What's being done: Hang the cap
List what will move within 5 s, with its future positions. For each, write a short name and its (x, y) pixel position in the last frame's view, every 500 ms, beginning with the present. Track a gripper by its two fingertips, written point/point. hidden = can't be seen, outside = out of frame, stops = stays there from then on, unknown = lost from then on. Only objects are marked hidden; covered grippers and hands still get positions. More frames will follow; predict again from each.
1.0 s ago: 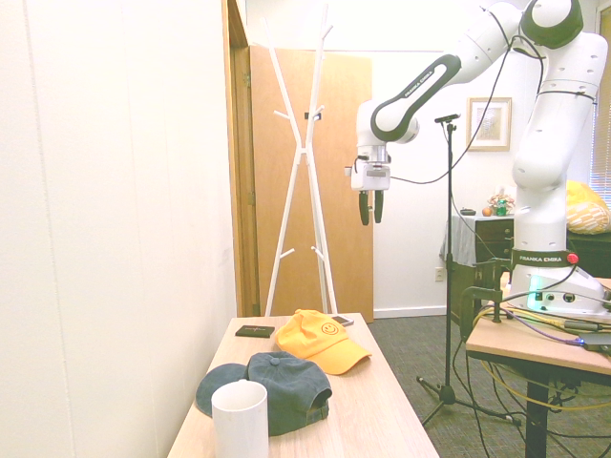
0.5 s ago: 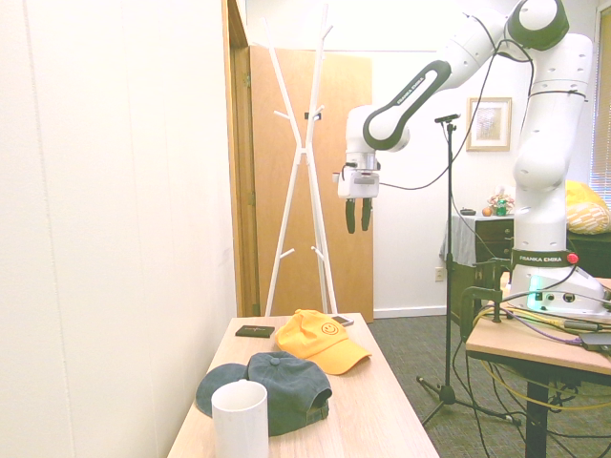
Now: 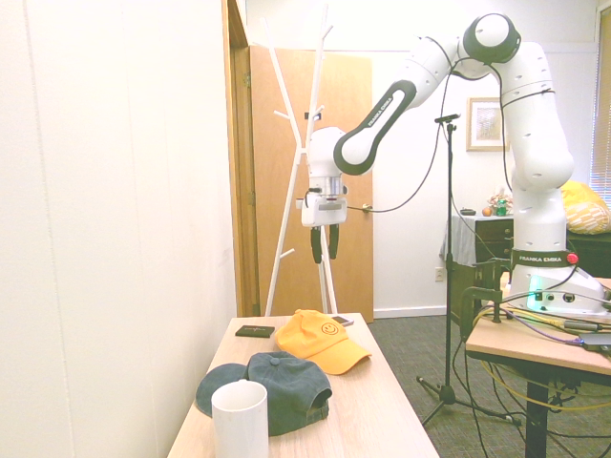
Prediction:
yellow smiley cap: (321, 342) (321, 342) (321, 342) (321, 342) (322, 341) (321, 339) (320, 337) (309, 298) (299, 259) (313, 220) (323, 182)
robot gripper: (318, 262)/(332, 259) (293, 297)/(309, 289) (281, 318)/(298, 307) (286, 321)/(301, 311) (292, 322)/(302, 312) (294, 316)/(301, 309) (296, 309)/(300, 306) (293, 267)/(297, 264) (290, 225)/(294, 222) (304, 189)/(307, 186) (313, 153)/(317, 150)

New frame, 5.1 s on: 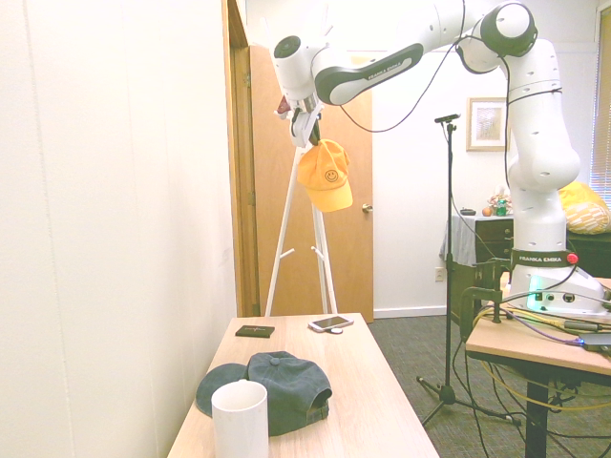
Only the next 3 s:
yellow smiley cap: (325, 175) (322, 146) (316, 119) (312, 109) (312, 121) (313, 134) (315, 143)
robot gripper: (315, 146)/(319, 143) (313, 117)/(317, 114) (307, 88)/(311, 86) (304, 80)/(307, 78) (302, 93)/(306, 91) (302, 105)/(306, 100) (302, 111)/(308, 103)

